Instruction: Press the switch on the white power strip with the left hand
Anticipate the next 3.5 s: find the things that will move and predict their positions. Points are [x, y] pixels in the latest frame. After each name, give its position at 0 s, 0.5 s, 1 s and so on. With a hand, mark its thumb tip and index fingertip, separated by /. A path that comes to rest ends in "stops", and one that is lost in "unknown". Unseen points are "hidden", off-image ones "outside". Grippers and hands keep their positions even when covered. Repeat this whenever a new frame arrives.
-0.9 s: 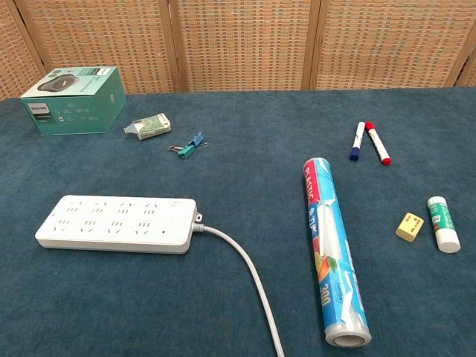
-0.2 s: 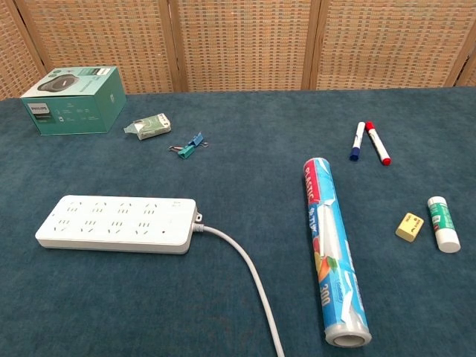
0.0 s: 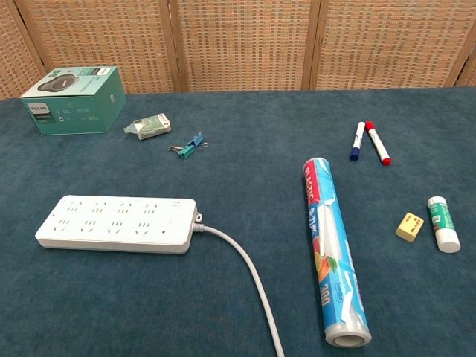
left robot hand: outside [84, 205]/[132, 192] [117, 219]/[156, 209] [125, 224]/[163, 216] [127, 216]/[165, 207] [110, 175]/[152, 165] outside outside

